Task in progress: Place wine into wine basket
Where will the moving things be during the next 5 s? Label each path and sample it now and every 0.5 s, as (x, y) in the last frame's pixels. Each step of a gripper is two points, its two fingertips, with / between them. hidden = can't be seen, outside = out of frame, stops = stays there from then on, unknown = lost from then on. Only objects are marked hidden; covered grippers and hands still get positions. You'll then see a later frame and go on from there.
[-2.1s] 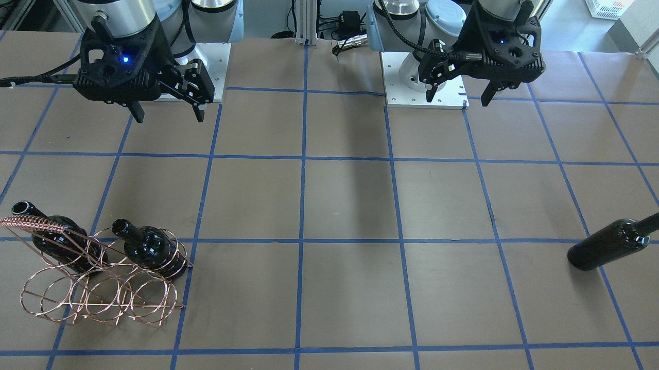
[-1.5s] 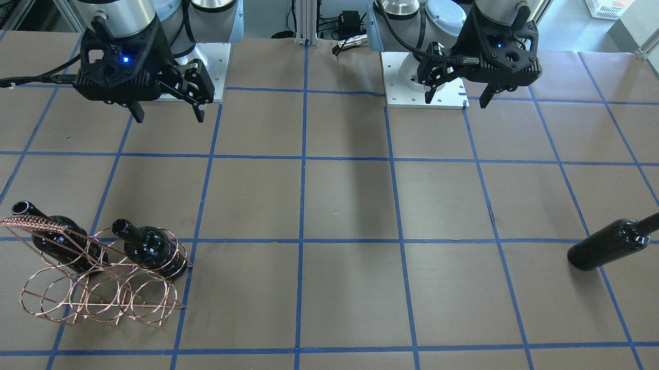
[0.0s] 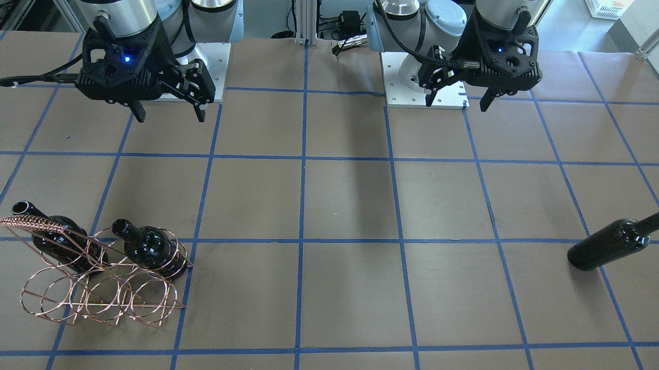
robot's left gripper: (479, 108)/(430, 103) (477, 108)/(428, 103) (493, 109)/(443, 106) (586, 114)/(536, 114) outside/(620, 132) outside/(658, 172) outside/(646, 203) outside/(628, 213) (656, 217)/(624, 215) (655, 220)/(628, 219) (656, 221)/(629, 220)

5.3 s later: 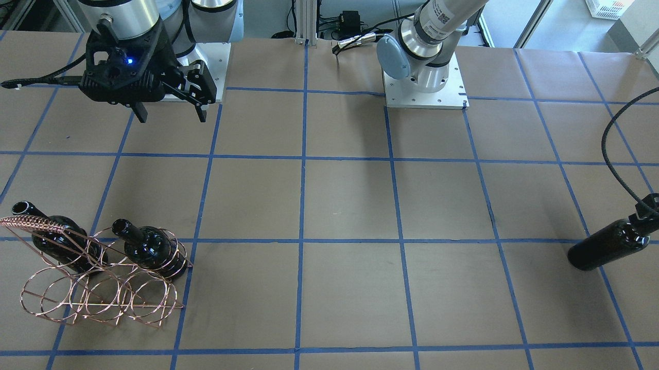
dark wine bottle: (614, 243) (616, 242) (617, 241) (589, 243) (537, 239) (481, 223) (429, 203) (379, 183) (369, 173) (359, 163) (351, 154)
robot's left gripper: (653, 222)/(630, 221) (647, 223)/(633, 222) (651, 218)/(636, 217) (630, 217)/(614, 216) (570, 211)/(554, 211) (500, 197)/(485, 197) (435, 176)/(420, 176) (395, 154)/(380, 154) (374, 138)/(360, 138) (366, 134)/(352, 133) (362, 132)/(349, 131)

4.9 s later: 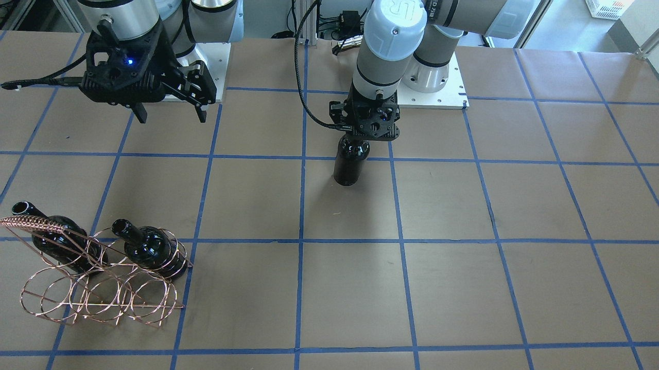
robot's left gripper: (363, 132)/(349, 131) (362, 132)/(348, 131) (369, 131)/(343, 129) (387, 125)/(344, 123) (448, 133)/(401, 135) (501, 139)/(452, 142) (496, 139)/(448, 143) (500, 136)/(451, 139) (502, 131)/(453, 134) (510, 127)/(461, 131) (512, 124)/(462, 126)
robot's right gripper: (203, 118)/(148, 118) (203, 118)/(148, 118) (203, 118)/(148, 117) (203, 117)/(148, 117) (220, 116)/(167, 117) (295, 119)/(244, 117) (365, 123)/(319, 118) (374, 128)/(332, 122) (372, 129)/(333, 124) (373, 130)/(336, 126) (367, 131)/(342, 128)

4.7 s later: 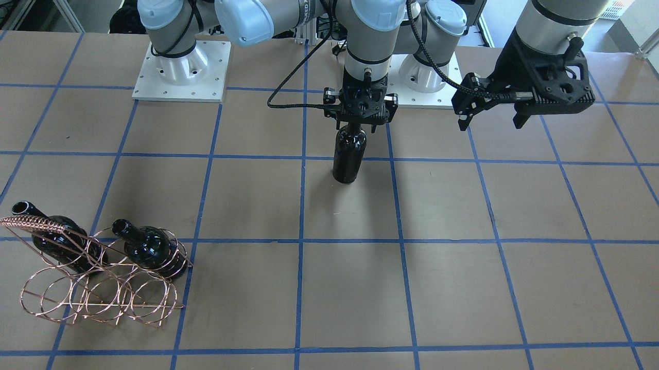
dark wine bottle: (349, 151) (351, 151) (352, 150) (352, 150) (352, 151) (352, 151) (353, 151) (353, 151) (325, 150) (287, 148) (249, 146)
robot's right gripper: (370, 131)/(338, 127) (360, 131)/(349, 130) (356, 129)/(356, 129) (359, 130)/(349, 129) (364, 129)/(342, 127) (365, 129)/(344, 127) (365, 129)/(346, 127) (364, 129)/(350, 128) (365, 129)/(351, 128) (338, 125)/(323, 124) (254, 118)/(237, 117)

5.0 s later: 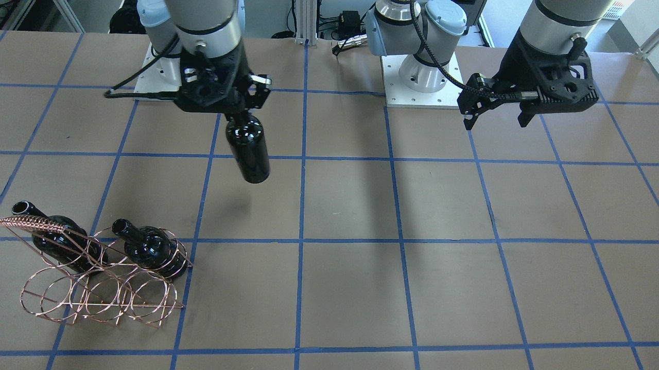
dark wine bottle: (247, 146) (186, 160) (125, 175) (91, 191) (86, 210) (80, 229) (87, 228) (93, 226) (99, 233) (103, 237) (104, 237)
robot's right gripper: (249, 118)/(232, 117) (144, 124)/(125, 124) (91, 133)/(69, 132) (69, 152)/(45, 152) (57, 183)/(32, 185) (58, 196)/(34, 198) (65, 194)/(42, 197) (72, 193)/(49, 197) (85, 201)/(64, 206) (93, 212)/(73, 218) (96, 211)/(67, 219)

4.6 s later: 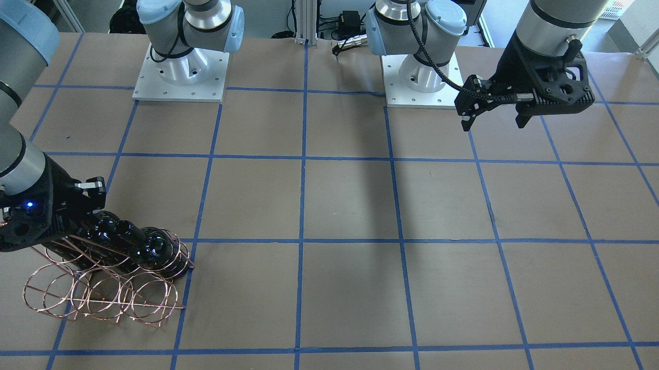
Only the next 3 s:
robot's left gripper: (515, 124)/(466, 127) (510, 123)/(460, 125) (499, 118)/(448, 119) (485, 111)/(435, 108) stops
robot's right gripper: (93, 213)/(73, 218) (100, 207)/(59, 218) (101, 162)/(37, 174) (151, 125)/(88, 130) (191, 115)/(130, 116) (171, 105)/(109, 103) (164, 99)/(105, 93)

